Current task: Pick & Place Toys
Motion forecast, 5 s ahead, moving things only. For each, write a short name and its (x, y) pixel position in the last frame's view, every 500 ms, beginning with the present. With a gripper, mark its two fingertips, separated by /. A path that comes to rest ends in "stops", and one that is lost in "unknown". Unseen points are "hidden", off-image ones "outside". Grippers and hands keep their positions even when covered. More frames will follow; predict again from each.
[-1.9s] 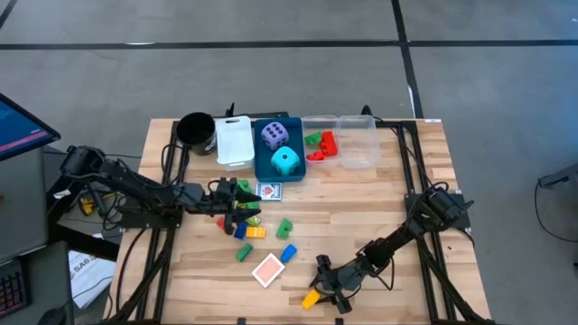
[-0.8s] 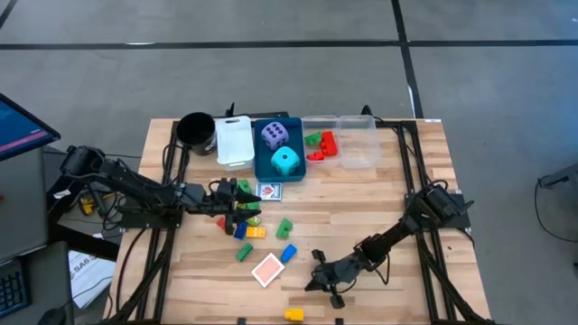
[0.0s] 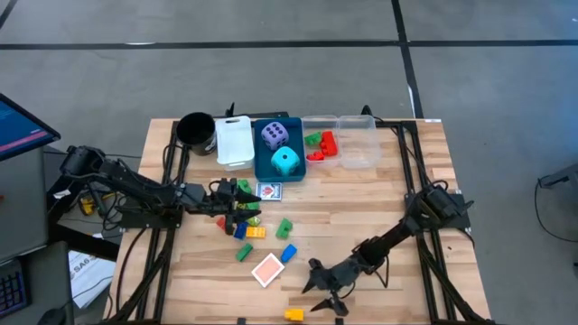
small yellow block: (294, 314) (294, 314) (294, 314) (294, 314) (294, 314) (294, 314) (293, 314) (291, 311) (288, 306) (286, 293) (284, 269)
robot's right gripper: (309, 311)/(302, 294) (306, 310)/(301, 292) (309, 308)/(308, 290) (309, 309)/(309, 291) (316, 310)/(315, 291) (305, 318)/(304, 299) (303, 315)/(302, 296) (296, 308)/(296, 292) (296, 303)/(295, 302) (294, 304)/(294, 304) (292, 263)/(292, 263)

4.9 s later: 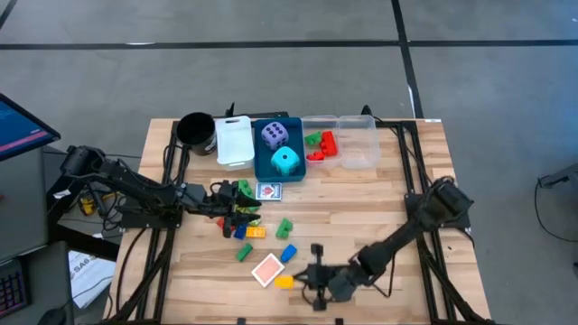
small yellow block: (284, 282) (295, 217) (318, 147) (318, 136) (313, 144) stops
robot's right gripper: (291, 275)/(291, 275) (307, 209)/(307, 209) (326, 147)/(326, 147) (325, 136)/(325, 136) (315, 140)/(322, 134) (307, 174)/(316, 161) (313, 229)/(321, 214) (302, 258)/(307, 242) (301, 257)/(301, 240) (318, 252)/(313, 236) (306, 267)/(299, 252)

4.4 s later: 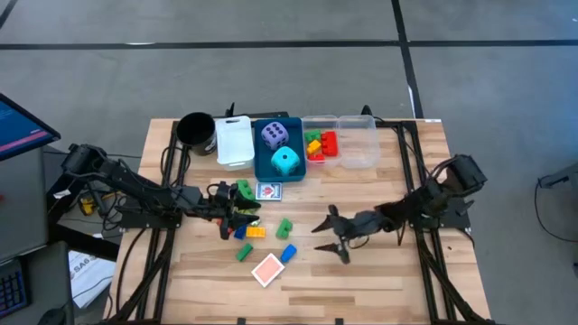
bright blue block: (288, 254) (288, 254) (288, 254) (288, 254) (289, 255) (289, 255) (290, 257) (289, 255) (289, 255) (291, 233) (303, 177)
robot's right gripper: (315, 249)/(312, 234) (310, 264)/(303, 250) (299, 256)/(293, 241) (297, 251)/(291, 237) (293, 259)/(286, 245) (296, 263)/(288, 249) (291, 266)/(283, 253) (291, 262)/(284, 249) (290, 261)/(286, 254) (280, 247)/(277, 240) (301, 178)/(305, 171)

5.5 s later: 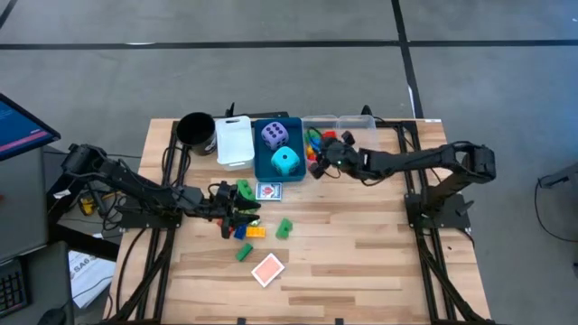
bright blue block: (315, 145) hidden hidden hidden (331, 160) stops
robot's left gripper: (261, 207)/(260, 217) (261, 207)/(260, 217) (261, 207)/(260, 217) (261, 207)/(260, 218) (261, 211)/(261, 222) (267, 217)/(268, 229) (268, 218)/(269, 231) (276, 221)/(277, 233) (275, 221)/(277, 232) stops
robot's right gripper: (313, 150)/(318, 145) (311, 158)/(319, 150) (306, 161)/(314, 151) (306, 198)/(313, 185) (300, 222)/(308, 210) (307, 232)/(315, 220) (312, 232)/(320, 220) stops

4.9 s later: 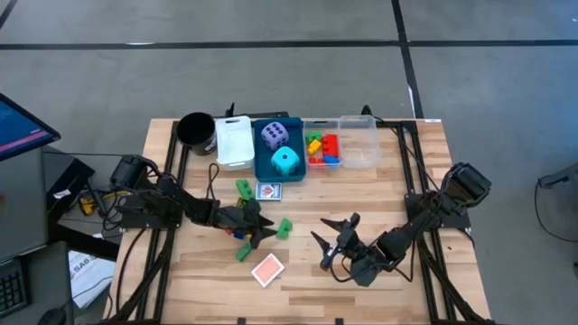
small green block: (284, 228) (284, 228) (284, 228) (284, 228) (286, 229) (286, 224) (290, 222) (294, 198) (297, 156) (308, 148) (316, 169)
robot's left gripper: (273, 225)/(277, 233) (272, 224)/(275, 234) (271, 224)/(273, 235) (274, 225)/(276, 237) (280, 229)/(282, 239) (281, 235)/(281, 235) (287, 234)/(287, 234) (293, 207)/(293, 207) (299, 168)/(299, 168) (317, 153)/(317, 153) (315, 151)/(317, 154)
robot's right gripper: (311, 231)/(320, 219) (311, 229)/(320, 217) (311, 229)/(319, 217) (311, 229)/(319, 217) (311, 229)/(319, 218) (311, 229)/(319, 218) (311, 229)/(319, 217) (315, 219)/(326, 208) (337, 220)/(346, 211) (342, 217)/(349, 209) (343, 207)/(350, 199)

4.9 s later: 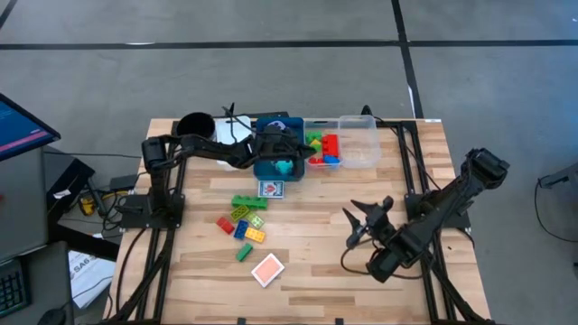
small green block: (316, 151) (315, 243) (319, 272) stops
robot's left gripper: (316, 152)/(316, 153) (319, 159)/(321, 169) (312, 201)/(308, 215) (292, 205)/(287, 220) (272, 209)/(267, 223) (270, 213)/(265, 227) (270, 213)/(265, 227) (270, 213)/(265, 227) (268, 214)/(263, 227) stops
robot's right gripper: (343, 208)/(350, 200) (343, 206)/(350, 199) (329, 243)/(334, 231) (310, 259)/(318, 248) (301, 276)/(307, 267) (308, 292)/(314, 287) (312, 292)/(318, 288) (316, 286)/(326, 282) (305, 273)/(323, 269) (311, 270)/(330, 269) (310, 271)/(329, 271)

